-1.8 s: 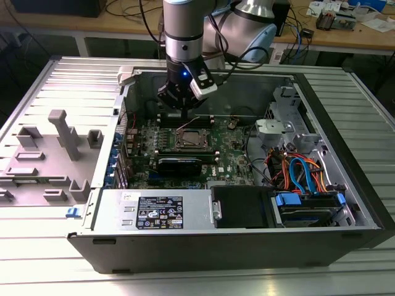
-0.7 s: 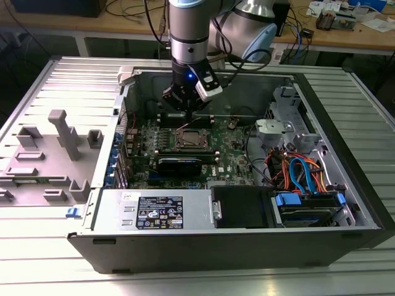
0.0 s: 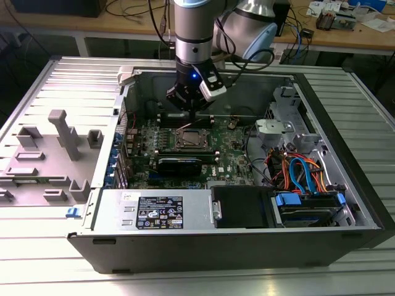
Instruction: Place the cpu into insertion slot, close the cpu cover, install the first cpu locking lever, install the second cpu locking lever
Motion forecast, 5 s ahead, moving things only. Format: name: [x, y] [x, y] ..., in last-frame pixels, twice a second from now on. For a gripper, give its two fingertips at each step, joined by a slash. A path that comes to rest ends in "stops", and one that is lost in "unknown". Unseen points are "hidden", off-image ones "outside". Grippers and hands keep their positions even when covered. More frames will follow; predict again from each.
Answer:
gripper: [192, 121]/[192, 121] [195, 121]/[194, 121] [195, 122]/[195, 122] [195, 122]/[195, 122] [195, 123]/[195, 123] [196, 124]/[195, 124] [196, 125]/[196, 125] stops

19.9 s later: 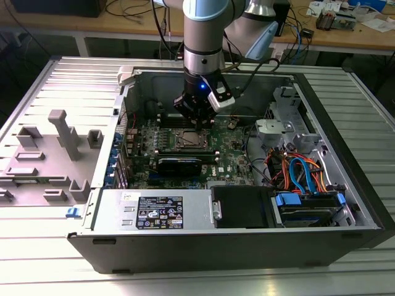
gripper: [199, 130]/[199, 130] [199, 129]/[199, 129] [199, 130]/[199, 130] [199, 131]/[199, 131] [199, 130]/[199, 130] [199, 129]/[199, 129] [200, 133]/[199, 133] [200, 136]/[200, 136] [200, 133]/[200, 133] [200, 134]/[200, 134] [198, 138]/[198, 138]

